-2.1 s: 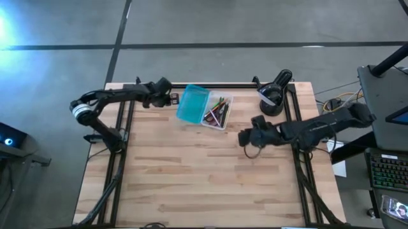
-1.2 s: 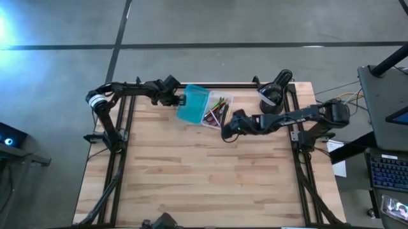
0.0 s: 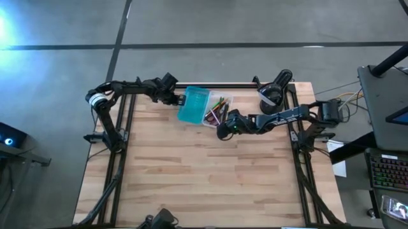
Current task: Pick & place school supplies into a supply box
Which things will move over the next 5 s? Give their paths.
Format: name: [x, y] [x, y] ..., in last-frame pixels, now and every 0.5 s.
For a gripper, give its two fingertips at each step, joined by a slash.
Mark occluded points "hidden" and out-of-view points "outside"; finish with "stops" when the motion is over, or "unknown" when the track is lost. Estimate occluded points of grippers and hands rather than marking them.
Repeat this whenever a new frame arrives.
robot's left gripper: [177, 105]/[179, 105] [183, 99]/[185, 100] [180, 98]/[182, 99] [175, 97]/[177, 98] [171, 102]/[174, 103] [173, 102]/[175, 103] [182, 103]/[184, 103] [186, 97]/[188, 97] [192, 94]/[194, 94] [192, 91]/[193, 91] [180, 102]/[182, 103]
robot's right gripper: [223, 127]/[223, 127] [226, 127]/[226, 127] [226, 128]/[227, 128] [225, 126]/[225, 126] [216, 117]/[217, 117] [214, 118]/[215, 117] [215, 119]/[216, 118] stops

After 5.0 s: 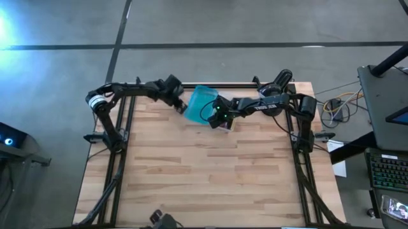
clear supply box with teal lid: [209, 109] [211, 109] [213, 107] [216, 107] [219, 107] [221, 107] stops
robot's left gripper: [180, 102]/[182, 103] [186, 104]/[188, 106] [192, 102]/[194, 104] [199, 99]/[200, 101] [201, 98]/[202, 100] [203, 99]/[203, 101] [205, 97]/[206, 99] [207, 101]/[207, 103] stops
robot's right gripper: [217, 119]/[218, 119] [218, 120]/[219, 119] [218, 121]/[219, 120] [220, 118]/[221, 117] [232, 111]/[234, 110] [247, 127]/[249, 126] [249, 120]/[251, 119] [239, 118]/[240, 117] [232, 120]/[233, 119] [238, 128]/[239, 127] [237, 106]/[239, 105]

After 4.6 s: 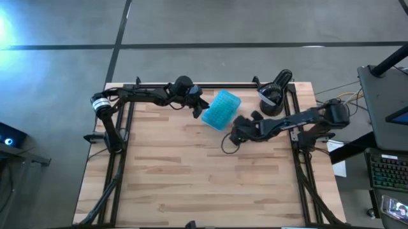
robot's left gripper: [209, 104]/[209, 106] [208, 104]/[209, 105] [209, 107]/[210, 109] [208, 107]/[210, 109] [203, 100]/[204, 102] [183, 102]/[184, 103] [176, 115]/[176, 116] [172, 107]/[171, 108] [169, 113]/[169, 114] [167, 123]/[167, 124] [162, 134]/[161, 135]
robot's right gripper: [238, 125]/[239, 124] [235, 106]/[237, 105] [229, 113]/[230, 113] [225, 117]/[226, 116] [240, 114]/[242, 113] [258, 121]/[259, 120] [256, 141]/[256, 139] [263, 129]/[262, 128] [261, 129]/[261, 128] stops

